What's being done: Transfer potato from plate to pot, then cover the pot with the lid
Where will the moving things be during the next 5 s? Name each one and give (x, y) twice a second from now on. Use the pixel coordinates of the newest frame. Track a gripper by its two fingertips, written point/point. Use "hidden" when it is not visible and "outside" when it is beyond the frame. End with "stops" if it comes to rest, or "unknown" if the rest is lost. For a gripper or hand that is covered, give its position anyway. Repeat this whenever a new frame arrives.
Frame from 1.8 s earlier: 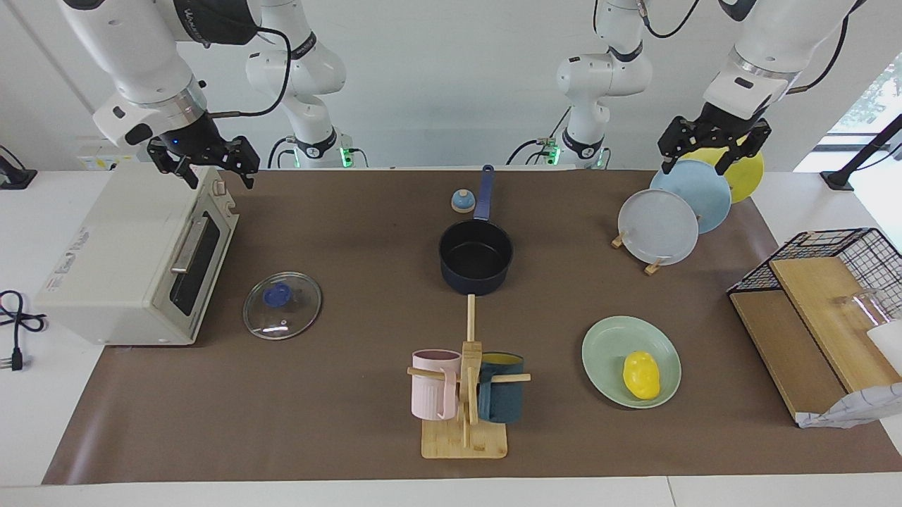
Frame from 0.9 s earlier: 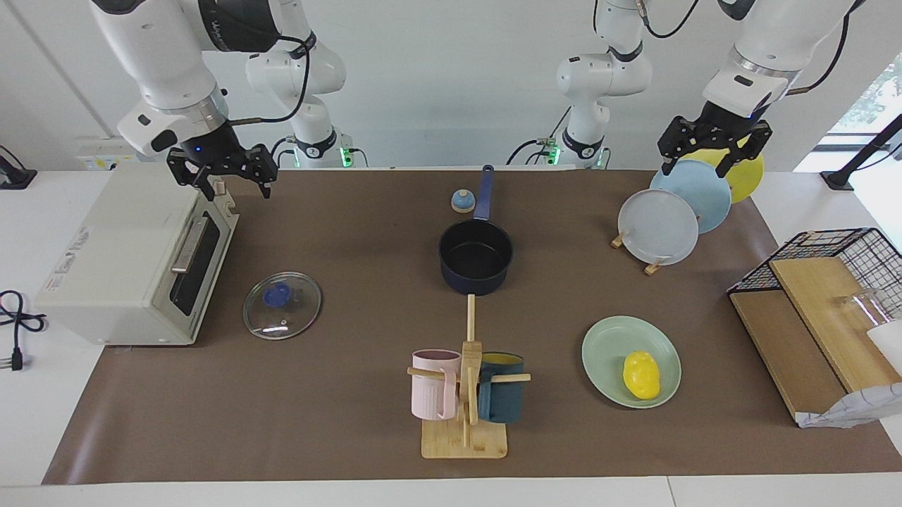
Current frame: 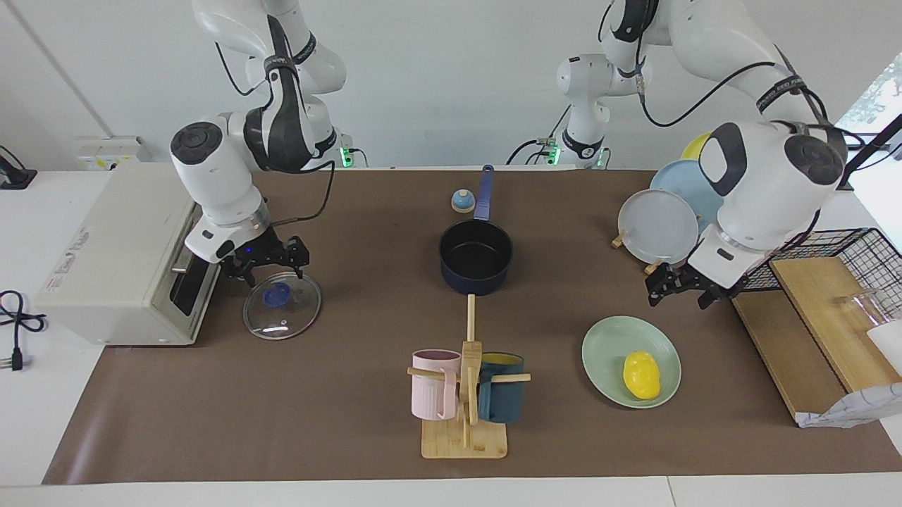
yellow potato: (641, 375) (641, 375) (641, 375) (642, 375) (644, 377) (629, 321) (570, 242) (503, 240) (480, 249) (478, 258) (478, 261)
glass lid with blue knob: (282, 304) (282, 304) (282, 304) (281, 303) (277, 291) (291, 272) (313, 260) (319, 258) stops
robot's left gripper: (655, 307)/(700, 308) (641, 345)/(685, 347) (633, 369)/(675, 371) (631, 374)/(675, 377) (631, 379)/(659, 381) (641, 332)/(671, 333) (521, 232)/(551, 233) (475, 251)/(500, 253) (464, 248)/(489, 251) (464, 262)/(488, 265) (465, 265)/(489, 268)
robot's right gripper: (255, 286)/(299, 278) (258, 295)/(299, 288) (258, 299)/(298, 292) (267, 299)/(292, 294) (261, 287)/(280, 283) (291, 258)/(312, 253) (307, 255)/(328, 250) stops

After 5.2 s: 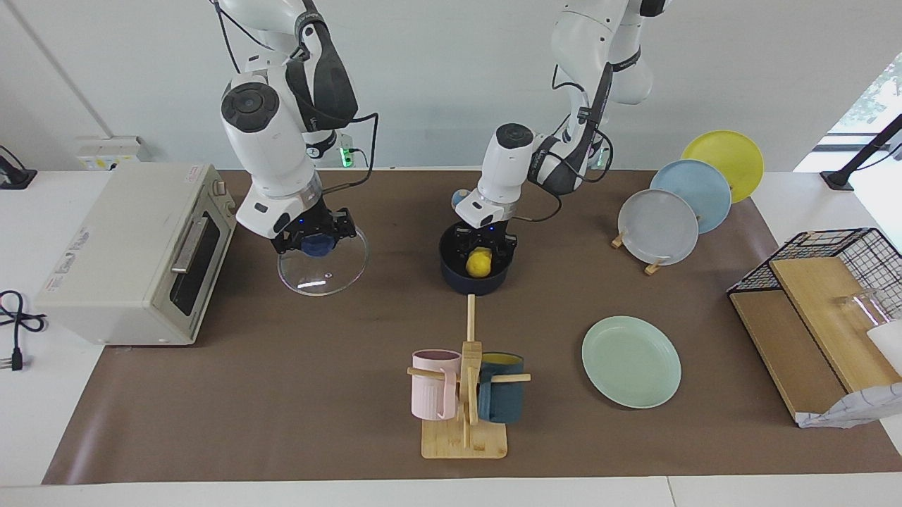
glass lid with blue knob: (321, 258) (330, 256) (429, 237) (470, 241) (475, 243) stops
robot's left gripper: (461, 263)/(491, 267) (491, 247)/(531, 250) (624, 226)/(673, 229) (666, 203)/(714, 206) (660, 190)/(708, 193) (654, 186)/(701, 189) (656, 189)/(705, 191) (657, 191)/(706, 193) stops
robot's right gripper: (313, 254)/(333, 250) (315, 255)/(336, 250) (418, 234)/(438, 233) (464, 236)/(482, 236) (465, 239)/(483, 240) (465, 243)/(482, 244) (468, 244)/(485, 244) (468, 245)/(485, 245) (466, 245)/(483, 245) (458, 243)/(492, 243) (421, 238)/(464, 239)

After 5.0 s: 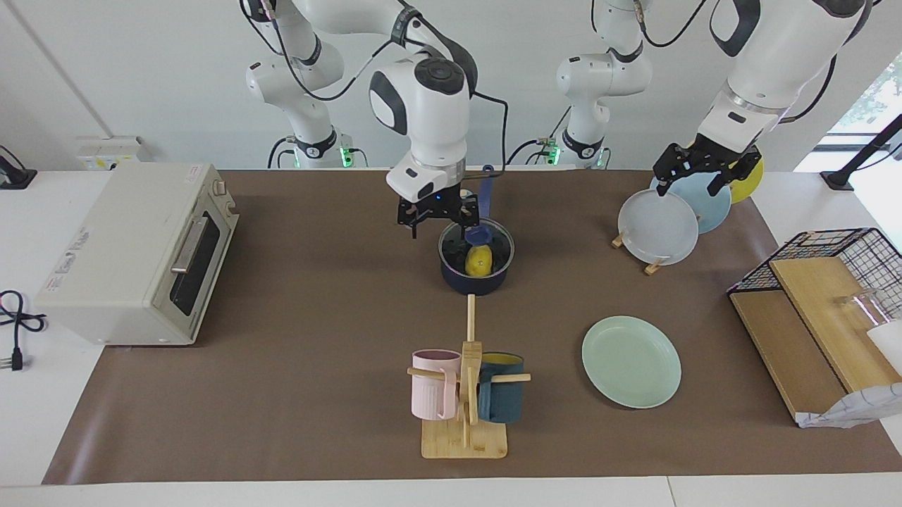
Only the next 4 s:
robot's right gripper: (417, 237)/(461, 238) (345, 210)/(395, 210) (275, 191)/(327, 189) (231, 189)/(282, 190) (226, 189)/(277, 191) (216, 188)/(267, 190) (207, 186)/(258, 187) stops

